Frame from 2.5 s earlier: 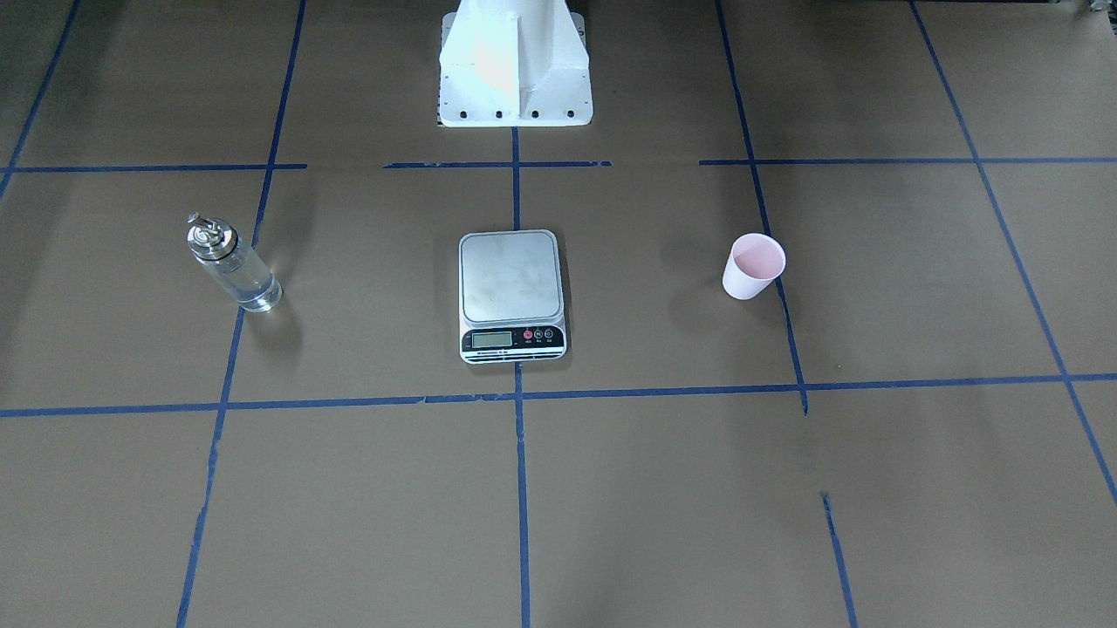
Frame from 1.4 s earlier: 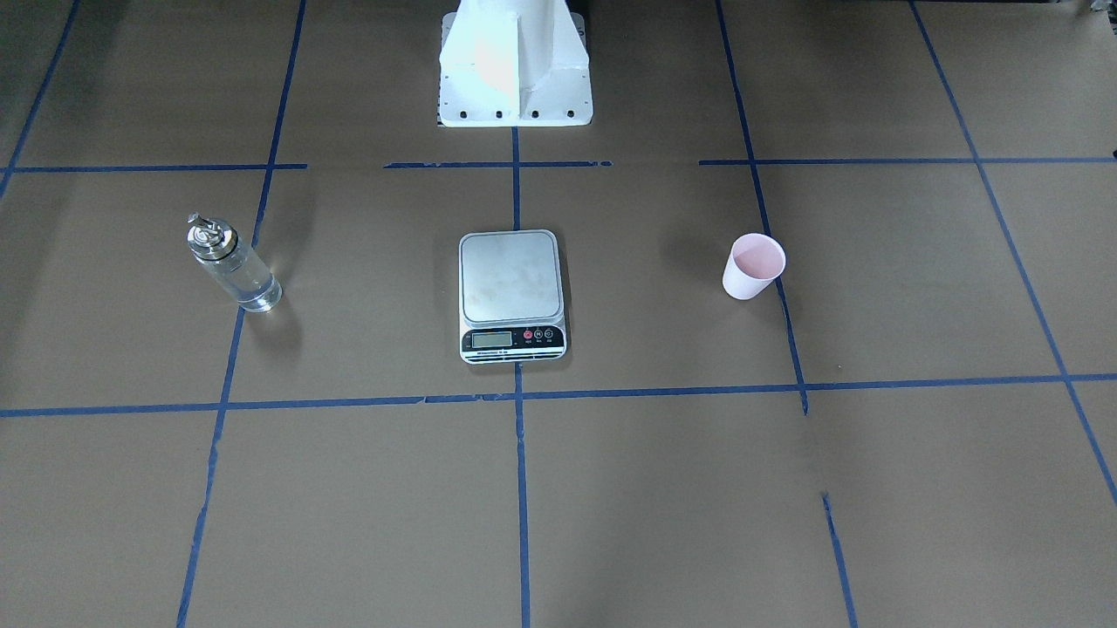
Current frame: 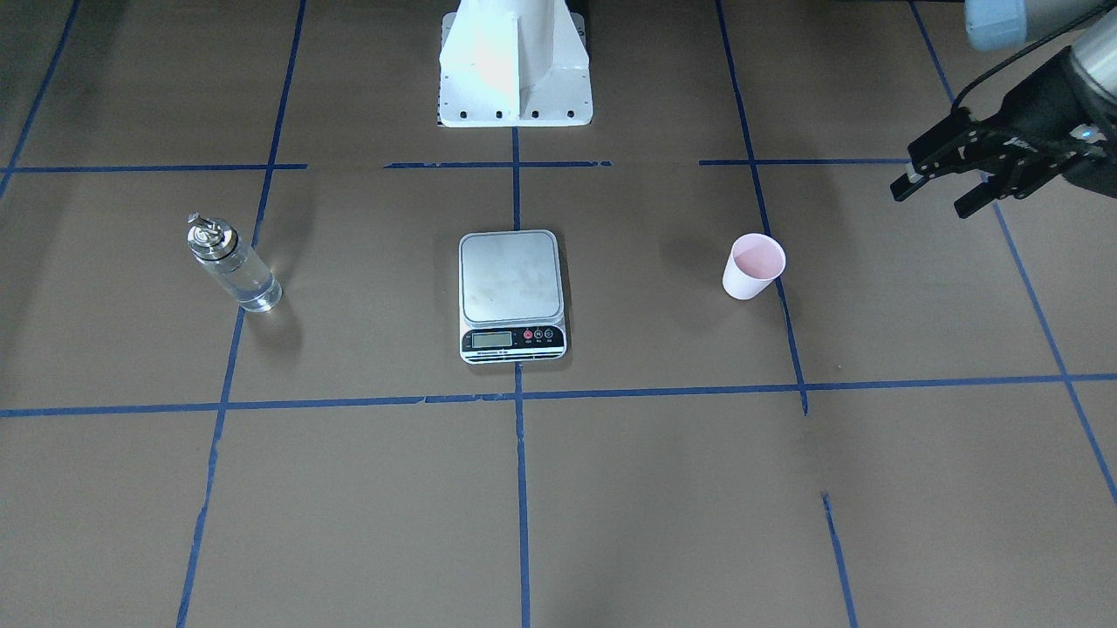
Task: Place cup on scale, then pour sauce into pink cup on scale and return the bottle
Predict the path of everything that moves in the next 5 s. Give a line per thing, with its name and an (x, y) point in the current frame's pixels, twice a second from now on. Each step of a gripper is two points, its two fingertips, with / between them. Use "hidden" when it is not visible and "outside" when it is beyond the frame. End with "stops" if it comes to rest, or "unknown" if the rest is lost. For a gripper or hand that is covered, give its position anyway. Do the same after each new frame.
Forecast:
pink cup: (754, 267) (754, 267) (754, 267) (754, 267) (754, 267) (754, 267) (719, 242) (683, 216) (600, 224) (550, 237) (534, 246)
robot's left gripper: (953, 212)/(893, 196) (855, 228)/(796, 234) (812, 243)/(758, 254) (813, 250)/(760, 263) (805, 250)/(754, 262) (793, 255)/(757, 262) (760, 249)/(759, 250) (720, 206)/(719, 207) (620, 212)/(618, 213) (550, 226)/(548, 227) (531, 237)/(529, 238)

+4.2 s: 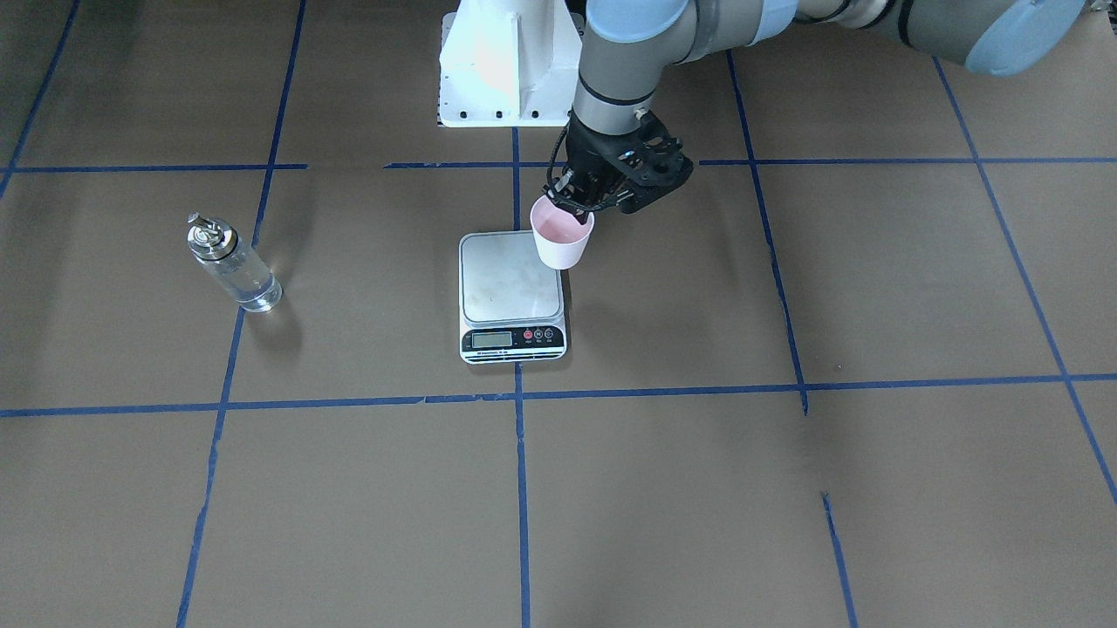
pink cup: (560, 232) (544, 240) (527, 249) (511, 258) stops
robot's left gripper: (585, 218)/(583, 219) (538, 232)/(537, 233) (528, 241)/(526, 242) (531, 243)/(520, 249) (550, 204)/(502, 225) (587, 181)/(525, 202) (673, 176)/(608, 192) (797, 175)/(724, 187) (873, 184)/(796, 191) (979, 193)/(897, 192) (1019, 208)/(939, 201)
robot's right gripper: outside outside outside outside outside outside (70, 100)/outside (222, 133)/(155, 130) (262, 169)/(200, 170) (263, 193)/(199, 197) (274, 215)/(211, 224)

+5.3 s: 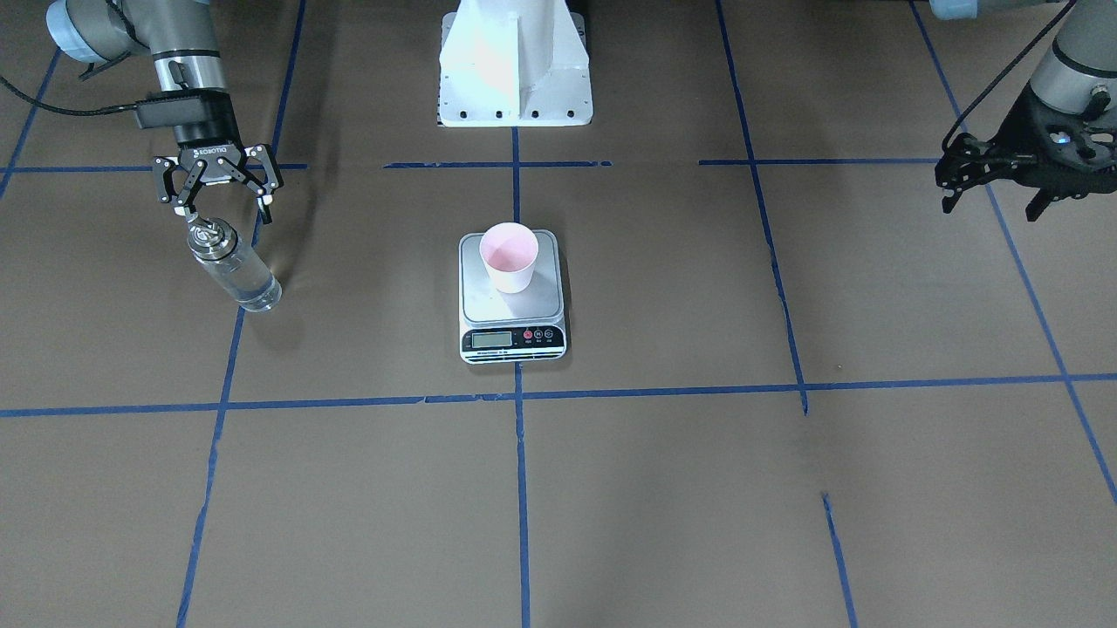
clear glass bottle with metal spout: (236, 265) (236, 265) (236, 265) (236, 265) (236, 265) (233, 266) (225, 267) (217, 269) (240, 268) (262, 267) (295, 263)
robot's left gripper: (1026, 216)/(948, 208) (1030, 219)/(952, 210) (1035, 219)/(956, 211) (1038, 219)/(959, 212) (1039, 219)/(959, 212) (1040, 220)/(961, 212) (1041, 219)/(961, 212) (1045, 218)/(964, 211) (1088, 215)/(1004, 203) outside outside
robot's right gripper: (266, 223)/(201, 232) (268, 233)/(202, 242) (268, 249)/(201, 256) (263, 254)/(195, 261) (283, 268)/(216, 276) (280, 276)/(215, 283) (262, 288)/(213, 294) (251, 284)/(198, 292) (278, 284)/(221, 293) (299, 290)/(240, 296) (323, 285)/(268, 282)

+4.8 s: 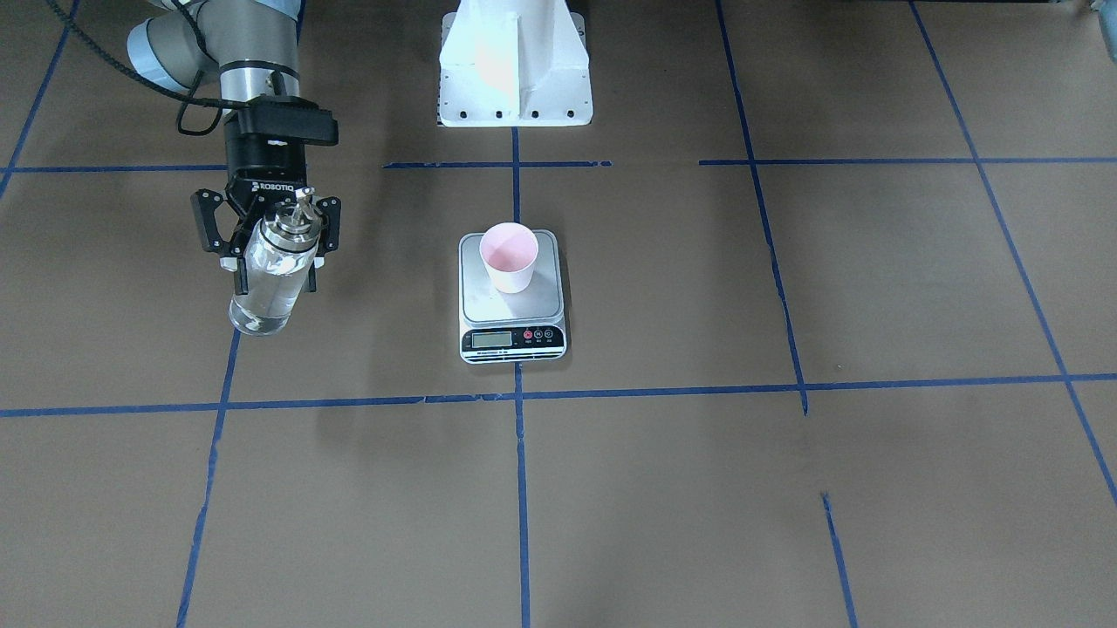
clear glass bottle with metal spout: (274, 267) (317, 259) (354, 258) (374, 271) (371, 265) (368, 259) (366, 257) (365, 253) (368, 246) (370, 239) (378, 242)
robot's right gripper: (307, 291)/(248, 294) (350, 274)/(301, 267) (378, 282)/(337, 273) (392, 294)/(359, 282) (381, 291)/(360, 272) (368, 286)/(361, 261) (364, 283)/(363, 258) (362, 280)/(363, 253) (362, 272)/(364, 243) (370, 267)/(368, 237) (375, 270)/(366, 242)

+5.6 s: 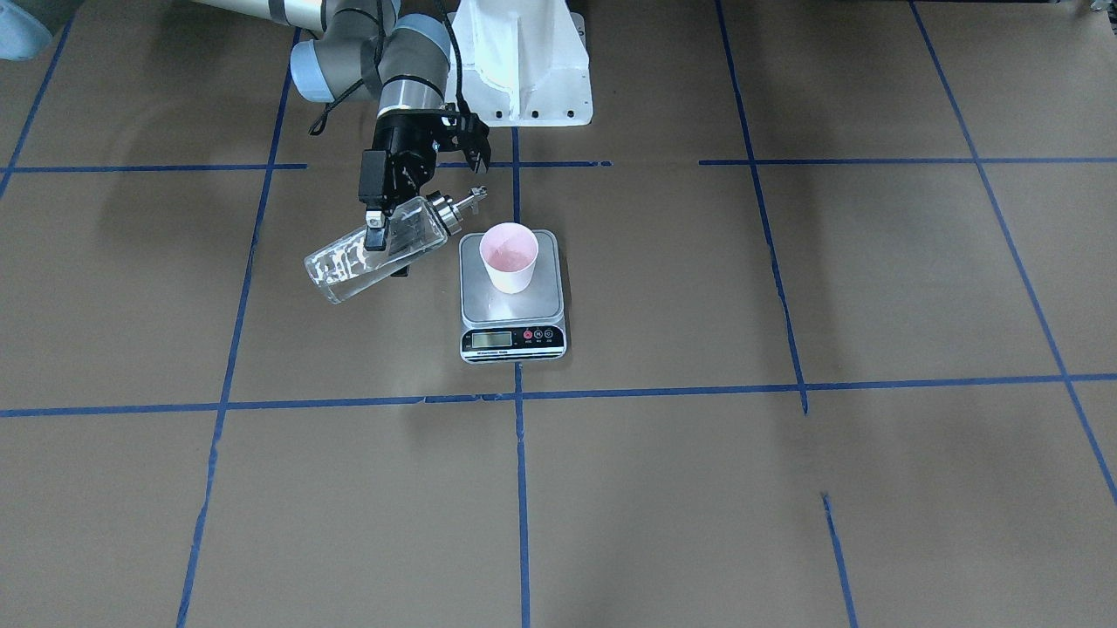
clear glass bottle with metal spout: (387, 246) (403, 233) (395, 216) (346, 232) (284, 261) (229, 280) (186, 289) (196, 285) (203, 282) (209, 280) (214, 278)
robot's right gripper: (396, 273)/(375, 250) (420, 260)/(386, 244) (422, 240)/(373, 236) (405, 234)/(349, 239) (318, 285)/(265, 286) (256, 312)/(208, 305) (212, 315)/(164, 305) (227, 309)/(182, 299) (226, 306)/(181, 296) (239, 301)/(195, 291) (240, 301)/(196, 292)

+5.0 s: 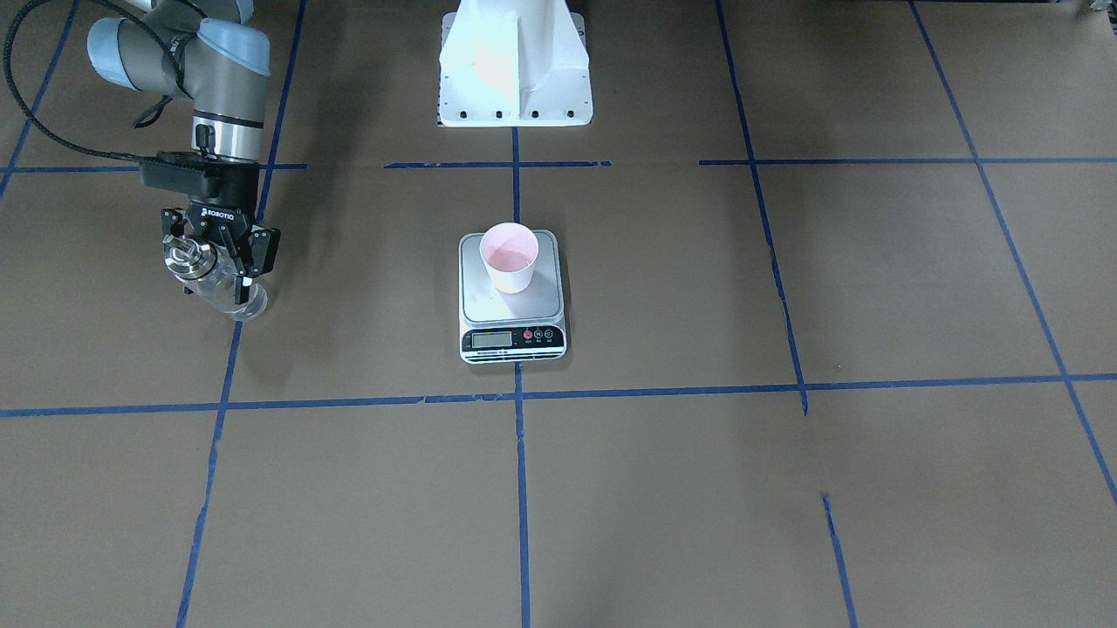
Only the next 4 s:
robot's right gripper: (239, 301)/(195, 292) (237, 302)/(193, 292) (237, 302)/(193, 292) (248, 298)/(185, 284) (256, 292)/(195, 279) (256, 277)/(196, 264) (255, 266)/(194, 254) (265, 242)/(203, 230) (284, 197)/(222, 185)

